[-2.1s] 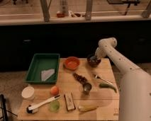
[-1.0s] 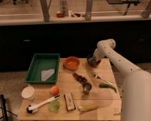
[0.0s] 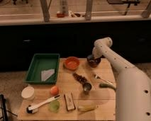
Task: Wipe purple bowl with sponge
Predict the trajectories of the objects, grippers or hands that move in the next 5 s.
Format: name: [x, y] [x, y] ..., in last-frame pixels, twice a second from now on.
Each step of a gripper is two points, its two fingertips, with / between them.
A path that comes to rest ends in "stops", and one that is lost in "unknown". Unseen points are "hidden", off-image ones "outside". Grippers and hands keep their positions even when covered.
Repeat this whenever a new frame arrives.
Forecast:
blue sponge: [91, 58] [91, 60] [91, 60] [90, 59] [91, 59] [94, 59] [93, 57] [90, 58] [93, 60] [94, 58] [91, 57]
robot's right gripper: [95, 58]/[94, 58] [94, 61]/[94, 60] [98, 60]/[98, 59] [95, 59]/[94, 58] [94, 61]/[94, 60] [99, 61]/[99, 60] [96, 58]/[95, 57] [93, 59]/[92, 58] [96, 61]/[96, 60] [98, 59]/[98, 58] [95, 58]/[95, 57]

